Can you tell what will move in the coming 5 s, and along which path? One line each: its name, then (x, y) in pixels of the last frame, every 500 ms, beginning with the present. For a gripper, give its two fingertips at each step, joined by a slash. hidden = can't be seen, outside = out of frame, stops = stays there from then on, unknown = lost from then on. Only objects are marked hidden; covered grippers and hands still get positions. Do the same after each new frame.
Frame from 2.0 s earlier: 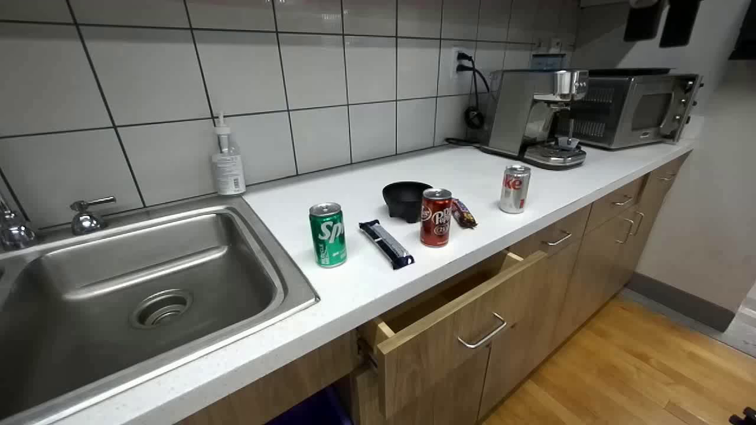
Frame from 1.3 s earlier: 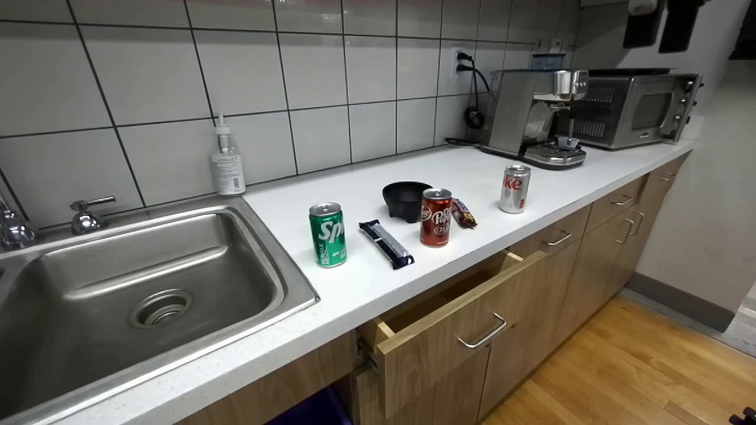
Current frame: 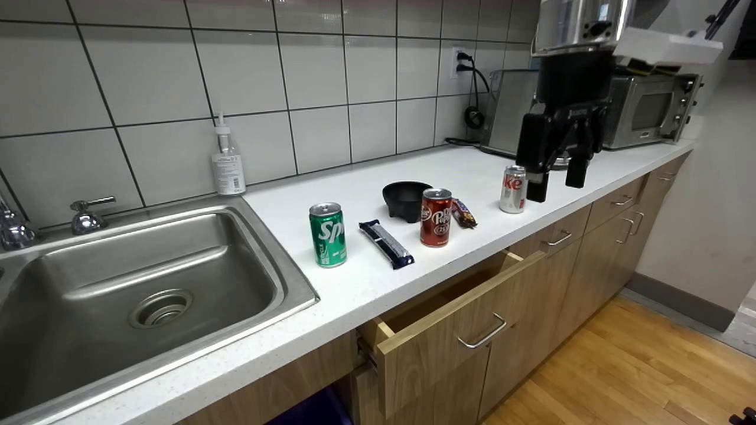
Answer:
gripper: (570, 187)/(537, 201) (558, 212)/(526, 228) (557, 210)/(525, 226) (542, 228)/(509, 246) (516, 257)/(483, 276) (506, 263)/(474, 284) (503, 267)/(472, 290) (497, 270)/(466, 292) (491, 272)/(459, 292) (483, 274)/(451, 293) (479, 276)/(447, 294)

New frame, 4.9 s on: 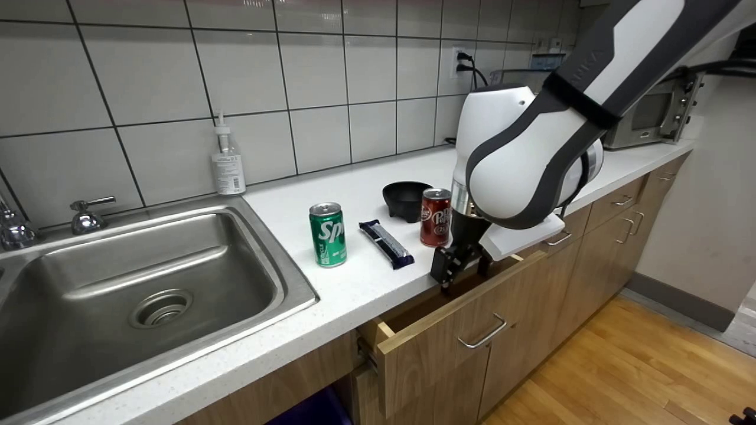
wooden drawer with metal handle: (454, 323) (454, 324) (455, 325) (457, 327) (459, 329) (464, 332) (471, 337) (475, 339) stops
gripper: (480, 275)/(448, 293) (477, 280)/(446, 299) (480, 284)/(449, 304) (483, 285)/(453, 306) (486, 287)/(455, 307) (495, 292)/(463, 314) (509, 300)/(476, 323) (520, 307)/(485, 332) (526, 306)/(490, 331) (520, 282)/(483, 304) (517, 288)/(481, 311)

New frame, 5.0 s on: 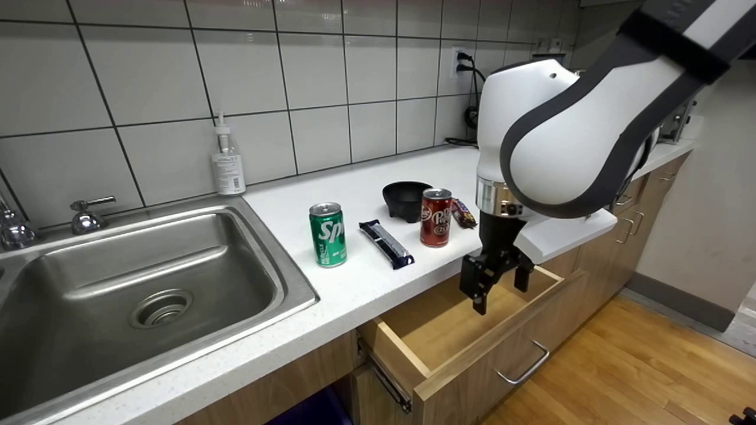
gripper: (517, 288)/(481, 311) (520, 306)/(486, 330) (520, 306)/(487, 331) (515, 301)/(482, 325) (514, 304)/(482, 329) (513, 306)/(482, 331) (513, 304)/(482, 328) (513, 306)/(482, 331) (515, 308)/(484, 333) (521, 312)/(490, 338) (532, 319)/(501, 346)

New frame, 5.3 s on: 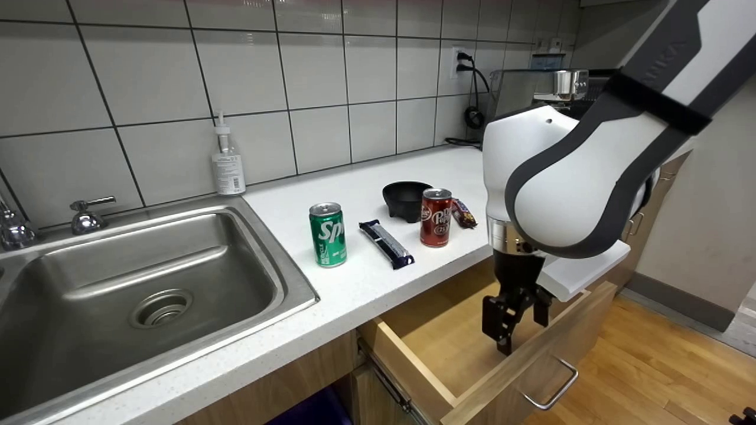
gripper: (538, 323)/(507, 352) (538, 322)/(507, 351) (535, 303)/(503, 330) (524, 275)/(491, 298) (515, 255)/(481, 276) (507, 237)/(472, 256) (500, 221)/(466, 238) (488, 196)/(453, 211) (471, 175)/(436, 190) (440, 159)/(404, 174) (407, 146)/(369, 160)

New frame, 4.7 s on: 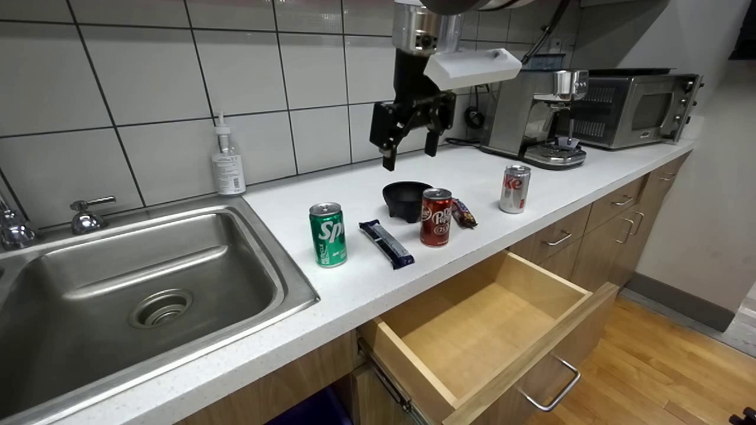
gripper: (428, 154)/(391, 168) (397, 147)/(359, 161) (383, 150)/(344, 165) (383, 150)/(344, 165) (382, 151)/(344, 166) (365, 159)/(327, 177) (357, 166)/(319, 184) (352, 177)/(313, 195) (342, 185)/(303, 203) (340, 193)/(300, 210) (342, 200)/(303, 217)

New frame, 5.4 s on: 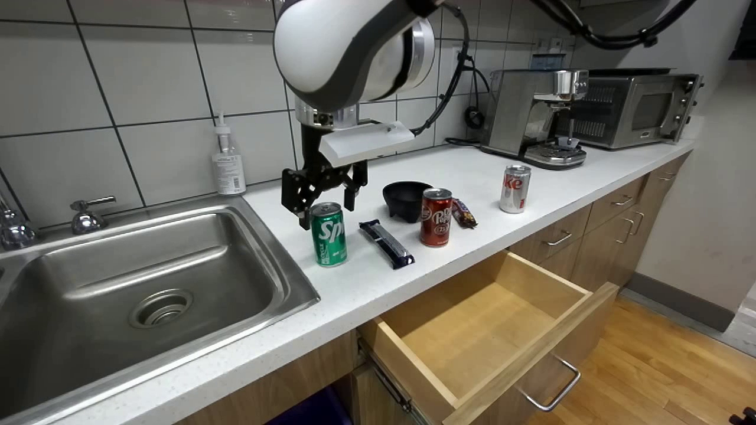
green Sprite can: (328, 235) (328, 235) (328, 235) (328, 235) (327, 229) (325, 222) (338, 219) (357, 219) (377, 218) (393, 228) (405, 236)
gripper: (347, 208)/(308, 226) (349, 210)/(311, 229) (348, 212)/(310, 230) (343, 217)/(312, 232) (340, 220)/(315, 232) (337, 212)/(311, 224) (341, 196)/(314, 208) (357, 193)/(330, 205) (386, 201)/(363, 215) (404, 209)/(382, 225) (420, 221)/(397, 239)

